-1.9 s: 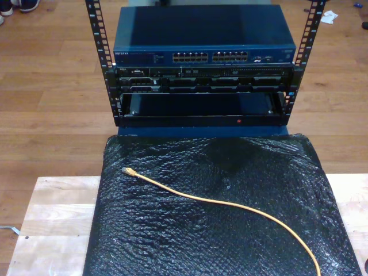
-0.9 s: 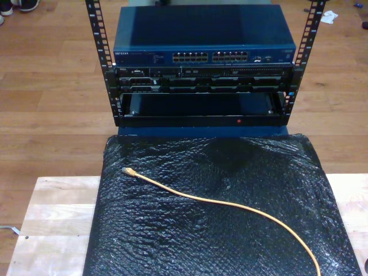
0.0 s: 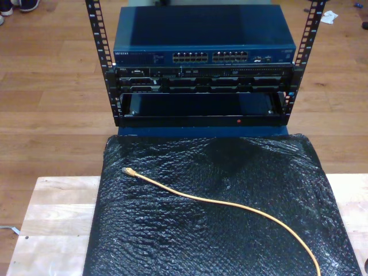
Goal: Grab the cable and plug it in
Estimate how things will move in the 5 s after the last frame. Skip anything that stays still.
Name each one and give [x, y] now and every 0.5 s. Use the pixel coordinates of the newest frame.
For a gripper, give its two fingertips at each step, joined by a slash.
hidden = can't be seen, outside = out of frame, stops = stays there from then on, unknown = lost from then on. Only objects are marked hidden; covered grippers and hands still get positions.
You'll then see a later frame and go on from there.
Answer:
robot's left gripper: outside outside outside outside outside outside outside outside outside outside [9, 270]/outside

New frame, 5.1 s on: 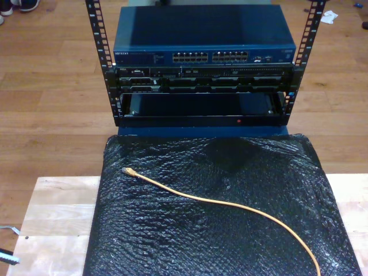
robot's left gripper: [11, 266]/outside [25, 257]/outside [37, 249]/outside [44, 247]/outside [45, 248]/outside [45, 249]/outside stops
robot's right gripper: outside outside outside [344, 115]/[348, 81] [270, 127]/[275, 96] [215, 149]/[223, 120] [177, 157]/[188, 129] [157, 168]/[169, 140] [153, 174]/[167, 147] [135, 186]/[149, 159] [129, 185]/[146, 160]

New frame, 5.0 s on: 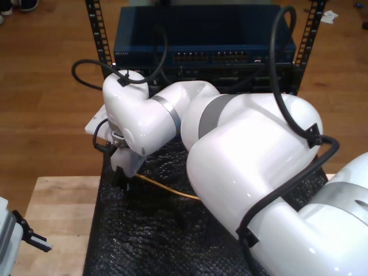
yellow ethernet cable: [235, 205] [235, 205] [235, 205] [235, 205] [235, 205] [235, 201] [238, 191] [250, 183] [275, 187] [289, 192] [292, 196]
robot's left gripper: [46, 251]/outside [47, 251]/outside [47, 251]/outside [47, 251]/outside [47, 251]/outside [47, 251]/outside [49, 253]/outside [56, 248]/outside [88, 222]/[74, 262] [126, 194]/[115, 233] [146, 169]/[138, 205]
robot's right gripper: [129, 185]/[146, 160] [131, 183]/[144, 164] [133, 181]/[142, 167] [136, 176]/[142, 166] [135, 174]/[140, 166] [138, 171]/[140, 167] [141, 155]/[142, 151] [155, 150]/[155, 146] [187, 147]/[187, 143] [212, 150]/[211, 146] [229, 159]/[229, 154]

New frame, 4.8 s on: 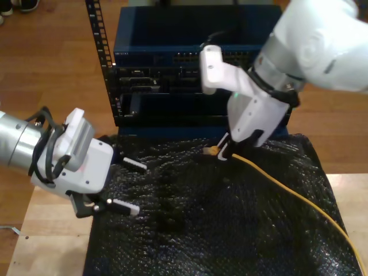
yellow ethernet cable: [295, 194] [289, 199] [287, 200] [286, 198] [285, 197] [285, 198] [285, 198] [285, 199] [285, 199] [284, 199] [280, 199]
robot's left gripper: [141, 175]/[132, 212] [168, 157]/[159, 194] [195, 147]/[189, 181] [196, 129]/[191, 163] [197, 133]/[193, 161] [201, 131]/[197, 157] [202, 138]/[200, 153] [202, 142]/[201, 152] [203, 145]/[202, 149] [203, 144]/[202, 148] [198, 144]/[197, 148]
robot's right gripper: [224, 155]/[224, 150] [222, 161]/[222, 156] [219, 156]/[219, 151] [221, 154]/[221, 149] [223, 147]/[223, 142] [222, 150]/[222, 145] [222, 150]/[222, 145] [221, 152]/[221, 147] [221, 152]/[221, 147] [223, 156]/[222, 138] [227, 151]/[226, 116]

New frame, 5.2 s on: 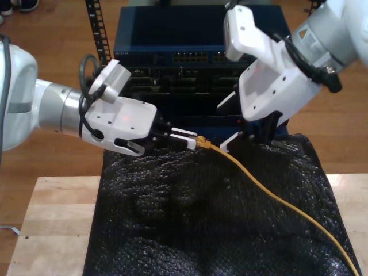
yellow ethernet cable: [278, 198] [270, 200] [264, 199] [258, 196] [257, 192] [258, 188] [255, 186] [249, 185] [248, 187] stops
robot's left gripper: [193, 143]/[192, 146] [181, 144]/[180, 147] [169, 145]/[167, 146] [166, 139]/[164, 141] [158, 131]/[155, 132] [152, 123]/[149, 124] [146, 119]/[142, 120] [143, 120]/[139, 121] [142, 121]/[138, 121] stops
robot's right gripper: [228, 147]/[225, 110] [231, 137]/[229, 95] [239, 129]/[232, 81] [227, 130]/[220, 81] [209, 141]/[199, 83] [179, 152]/[167, 94] [169, 147]/[160, 93] [167, 130]/[162, 95] [160, 130]/[156, 103] [160, 131]/[156, 105] [158, 126]/[156, 108]

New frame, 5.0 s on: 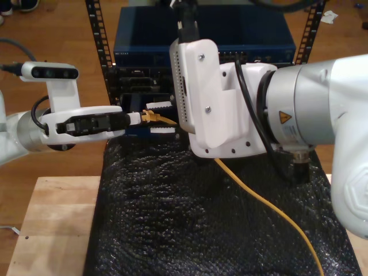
yellow ethernet cable: [246, 189] [247, 187] [250, 184] [249, 181] [248, 181] [251, 178] [254, 173] [254, 174] [261, 170] [278, 160] [289, 154]
robot's left gripper: [141, 123]/[136, 123] [141, 123]/[136, 123] [139, 123]/[134, 123] [138, 123]/[133, 123] [136, 123]/[131, 123] [136, 123]/[130, 123] [136, 123]/[130, 123] [140, 107]/[108, 111] [146, 104]/[104, 110] [144, 96]/[115, 102] [126, 115]/[113, 123]
robot's right gripper: [158, 126]/[156, 108] [158, 127]/[156, 110] [158, 127]/[155, 110] [152, 128]/[149, 110] [152, 124]/[148, 104] [151, 124]/[148, 106] [147, 115]/[146, 108] [146, 117]/[145, 110] [146, 117]/[145, 109] [194, 74]/[195, 68] [228, 79]/[229, 73]

